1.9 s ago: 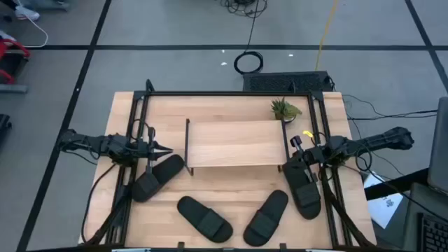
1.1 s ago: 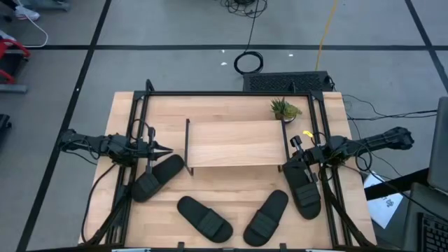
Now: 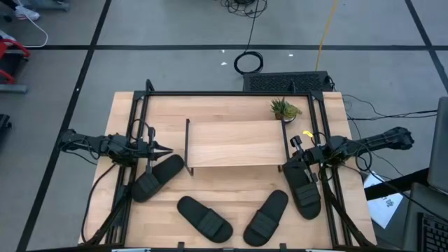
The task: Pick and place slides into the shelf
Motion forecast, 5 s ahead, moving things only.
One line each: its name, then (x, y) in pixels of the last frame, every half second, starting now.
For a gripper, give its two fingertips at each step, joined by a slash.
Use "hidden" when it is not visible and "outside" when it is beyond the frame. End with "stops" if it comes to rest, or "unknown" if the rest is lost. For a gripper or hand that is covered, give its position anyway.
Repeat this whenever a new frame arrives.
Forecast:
robot's left gripper: (173, 150)/(173, 152) (173, 148)/(173, 149) (172, 146)/(172, 147) (166, 139)/(166, 140) (167, 133)/(168, 134) stops
robot's right gripper: (282, 167)/(282, 167) (282, 167)/(282, 167) (282, 166)/(282, 166) (283, 166)/(283, 166) (281, 156)/(281, 156) (292, 132)/(293, 128) (310, 142)/(310, 139) (313, 163)/(313, 160) (310, 178)/(310, 169) (306, 182)/(306, 172) (308, 190)/(307, 181)

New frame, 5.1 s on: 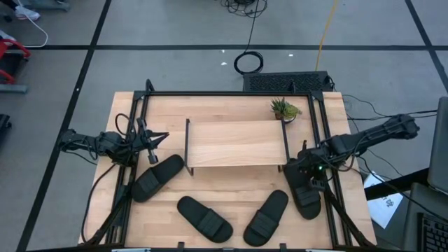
black slide sandal: (302, 188) (302, 189) (305, 190) (302, 191) (302, 202) (297, 213) (289, 200) (276, 175) (272, 143) (262, 141) (262, 138)
robot's right gripper: (307, 192)/(306, 183) (307, 196)/(305, 187) (308, 196)/(307, 195) (306, 200)/(306, 199) (306, 212)/(306, 212) (302, 222)/(301, 222) (293, 211)/(293, 211) (278, 188)/(278, 188) (273, 153)/(272, 153) (264, 149)/(264, 149) (264, 146)/(264, 145)

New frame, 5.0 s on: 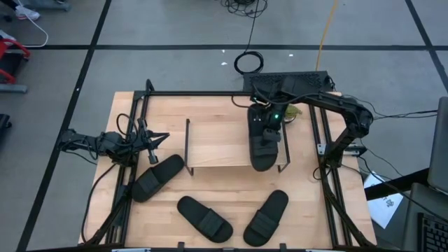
robot's right gripper: (264, 146)/(264, 145) (264, 148)/(264, 148) (264, 147)/(264, 144) (263, 145)/(263, 139) (263, 145)/(263, 136) (264, 148)/(264, 140) (266, 154)/(266, 145) (263, 151)/(263, 140) (264, 154)/(264, 143) (264, 152)/(265, 141) (262, 152)/(262, 141)

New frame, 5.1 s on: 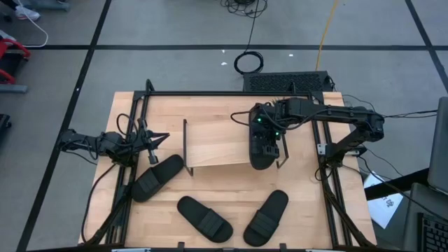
robot's right gripper: (262, 153)/(262, 141) (265, 149)/(264, 138) (264, 133)/(264, 120) (269, 101)/(271, 95) (278, 100)/(278, 100) (278, 104)/(278, 104) (278, 110)/(278, 110) (276, 115)/(276, 115) (277, 114)/(277, 114) (278, 113)/(278, 113) (288, 99)/(288, 99)

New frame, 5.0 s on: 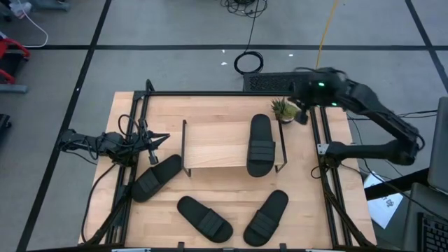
robot's left gripper: (170, 134)/(170, 135) (170, 134)/(170, 135) (170, 135)/(170, 136) (169, 134)/(169, 135) (165, 137)/(165, 138) (155, 119)/(155, 120) (149, 154)/(148, 155) (146, 173)/(146, 174) (152, 172)/(152, 172) (150, 166)/(150, 166) (148, 166)/(148, 166)
robot's right gripper: (288, 101)/(288, 101) (291, 122)/(291, 122) (290, 138)/(290, 138) (285, 151)/(285, 151) (283, 155)/(283, 155) (283, 155)/(283, 155) (283, 155)/(283, 155) (283, 155)/(283, 155) (283, 154)/(283, 154) (278, 152)/(278, 152) (278, 152)/(278, 152)

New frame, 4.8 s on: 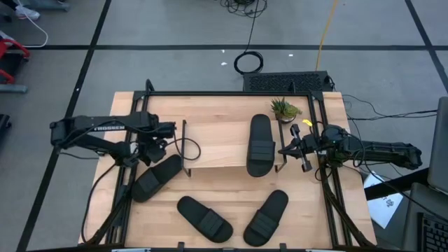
robot's left gripper: (146, 166)/(146, 166) (156, 167)/(156, 167) (159, 164)/(155, 167) (162, 160)/(155, 167) (158, 173)/(154, 179) (157, 174)/(153, 184) (157, 178)/(153, 188) (154, 179)/(151, 190) (153, 185)/(150, 193) (151, 196)/(151, 197) (161, 189)/(161, 189)

